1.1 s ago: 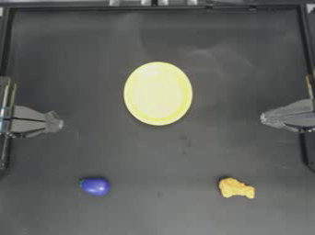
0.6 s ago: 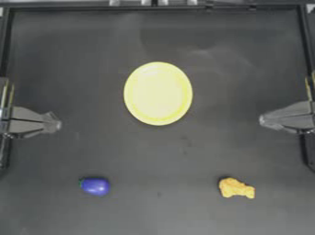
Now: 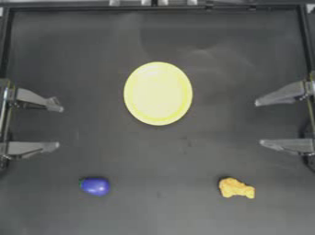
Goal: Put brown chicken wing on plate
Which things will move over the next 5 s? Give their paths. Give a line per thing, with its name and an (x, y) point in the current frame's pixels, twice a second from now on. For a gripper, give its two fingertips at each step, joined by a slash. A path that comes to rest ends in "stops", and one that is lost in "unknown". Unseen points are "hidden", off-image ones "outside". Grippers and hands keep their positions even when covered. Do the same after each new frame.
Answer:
brown chicken wing: (236, 188) (236, 188) (236, 188) (236, 188) (236, 188) (236, 188) (236, 188) (236, 189) (219, 170) (201, 116) (173, 94)
right gripper: (255, 103)/(260, 142) (252, 114)/(257, 149) (247, 132)/(250, 164) (243, 151)/(245, 183) (240, 171)/(241, 202) (235, 175)/(234, 205) (235, 177)/(233, 206) (234, 182)/(232, 198) (218, 164)/(218, 175) (200, 110)/(200, 121) (171, 89)/(172, 100)

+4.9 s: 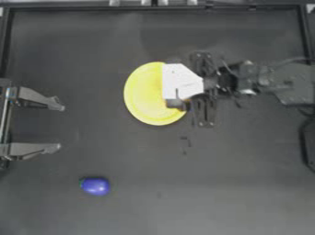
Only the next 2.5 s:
brown chicken wing: (175, 95) (164, 90) (158, 88) (157, 89) stops
right gripper: (173, 90)/(174, 101) (161, 85)/(163, 96) (155, 82)/(157, 96) (152, 78)/(155, 103) (151, 74)/(154, 101) (152, 64)/(154, 92)

